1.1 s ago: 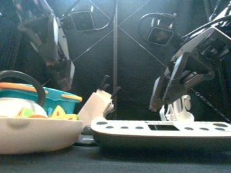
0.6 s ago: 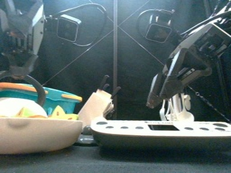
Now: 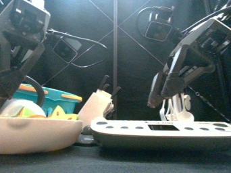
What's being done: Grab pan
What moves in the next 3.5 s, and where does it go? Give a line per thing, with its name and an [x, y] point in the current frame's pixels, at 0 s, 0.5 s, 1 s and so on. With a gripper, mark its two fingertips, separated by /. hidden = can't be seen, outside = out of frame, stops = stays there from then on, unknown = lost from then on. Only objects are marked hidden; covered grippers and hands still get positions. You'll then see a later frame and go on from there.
pale pink pan: [36, 134] [36, 134] [35, 132] [31, 124] [38, 129] [41, 132] [40, 131] [38, 131]
white toy kettle with gray handle: [17, 108] [17, 108] [20, 108] [26, 108] [30, 108] [37, 109] [40, 110] [42, 110]
yellow toy starfruit piece: [62, 116] [62, 116] [60, 112] [53, 100] [56, 109] [62, 115] stops
green toy fruit piece: [26, 116] [26, 116] [21, 113] [6, 105] [17, 114] [29, 117] [31, 117] [33, 116]
orange toy fruit with green top: [35, 127] [35, 127] [32, 124] [23, 115] [31, 126] [31, 129] [24, 128] [17, 129]
left gripper: [0, 105]/[0, 101] [5, 108]/[0, 108] [6, 109]/[0, 111] [0, 110]/[0, 112] [5, 112]/[0, 115] [9, 121]/[0, 122] [7, 127]/[0, 127] [11, 131]/[0, 129]
right gripper: [164, 98]/[151, 107] [167, 101]/[153, 110] [168, 106]/[154, 114] [169, 109]/[155, 116] [171, 112]/[156, 119] stops

